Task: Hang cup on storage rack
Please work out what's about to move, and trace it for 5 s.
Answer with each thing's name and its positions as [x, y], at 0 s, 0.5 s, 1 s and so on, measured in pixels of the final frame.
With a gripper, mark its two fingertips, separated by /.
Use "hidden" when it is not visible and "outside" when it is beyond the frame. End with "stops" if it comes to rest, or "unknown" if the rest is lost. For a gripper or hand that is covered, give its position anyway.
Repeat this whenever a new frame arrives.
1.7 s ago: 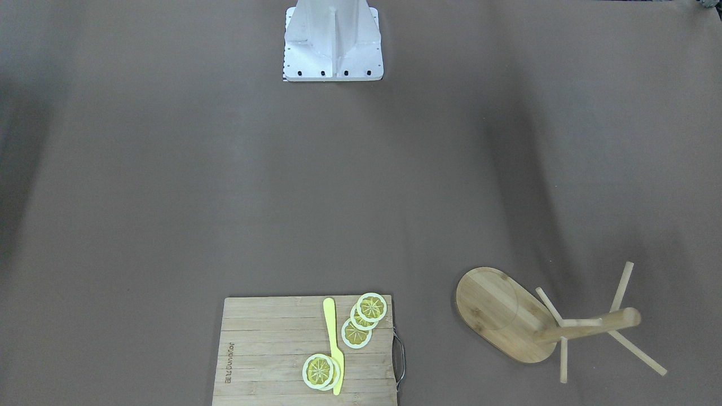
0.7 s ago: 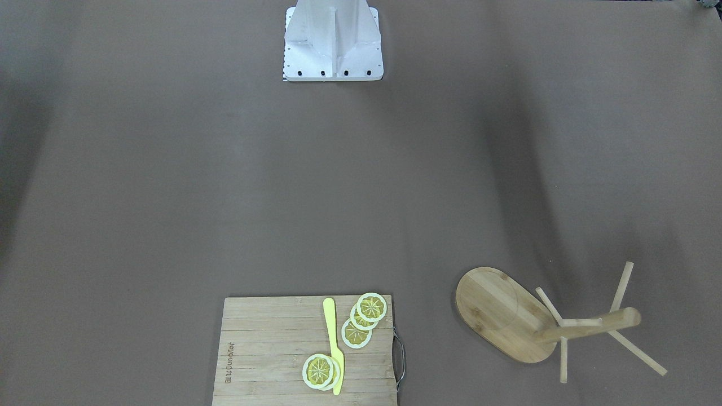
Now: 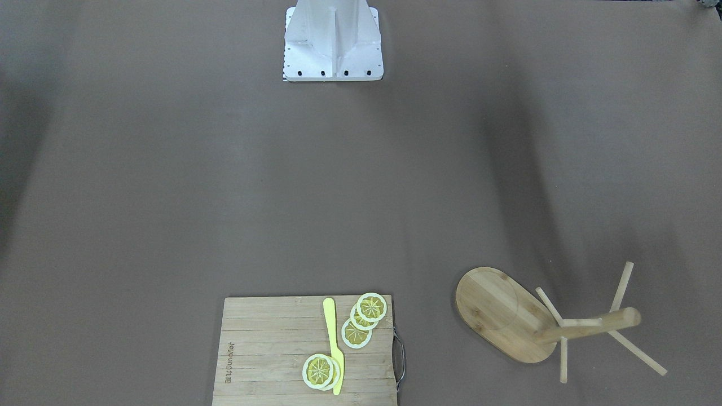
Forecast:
blue mug: hidden hidden hidden hidden hidden hidden [47, 205] [158, 184] [269, 162] [294, 162] [320, 162]
robot's right gripper: outside outside outside outside outside outside outside [138, 189]/[135, 190] [261, 164]/[259, 165] [312, 158]/[310, 159] [324, 163]/[322, 163]

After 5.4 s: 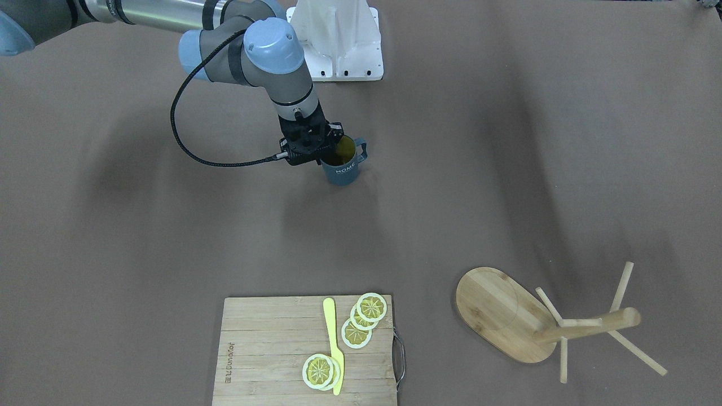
robot's left gripper: outside outside [717, 160]/[681, 138] [627, 176]/[593, 145] [534, 174]/[507, 138] [429, 156]/[407, 123] [377, 139]/[356, 110] [377, 149]/[353, 122] [371, 153]/[349, 127] [369, 154]/[349, 132] [369, 157]/[351, 138]
robot's right gripper: [328, 164]/[324, 165] [344, 154]/[317, 163] [311, 154]/[268, 166] [208, 164]/[161, 176] [132, 179]/[85, 189] [88, 191]/[39, 200] [52, 200]/[2, 210] [49, 199]/outside [41, 197]/outside [37, 194]/outside [31, 192]/outside

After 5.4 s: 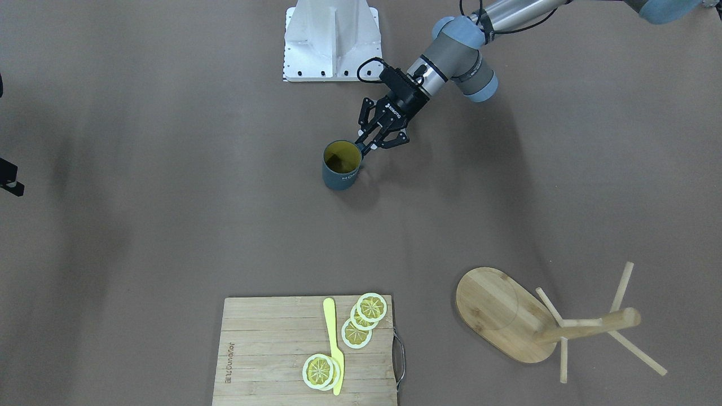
blue mug: [342, 165] [348, 166] [354, 168] [378, 187] [426, 227] [474, 268] [510, 298] [539, 321] [548, 329] [554, 334] [561, 338]
robot's left gripper: [363, 154]/[354, 145] [360, 147]/[354, 140] [366, 144]/[359, 136] [397, 165]/[391, 158] [450, 198]/[448, 195] [489, 234]/[491, 233] [517, 268]/[523, 270] [545, 287]/[556, 291] [562, 301]/[575, 306] [570, 308]/[583, 314] [566, 303]/[579, 309]
robot's right gripper: [25, 192]/outside [20, 191]/outside [8, 191]/outside outside outside stops

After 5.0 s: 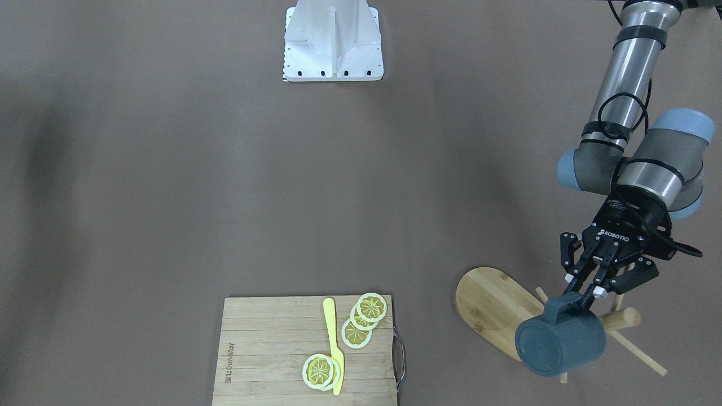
robot's left gripper: [566, 303]/[579, 309] [567, 293]/[579, 298] [560, 284]/[588, 297] [555, 243]/[603, 261] [603, 209]/[627, 200] [688, 213]/[672, 188] outside outside outside outside outside

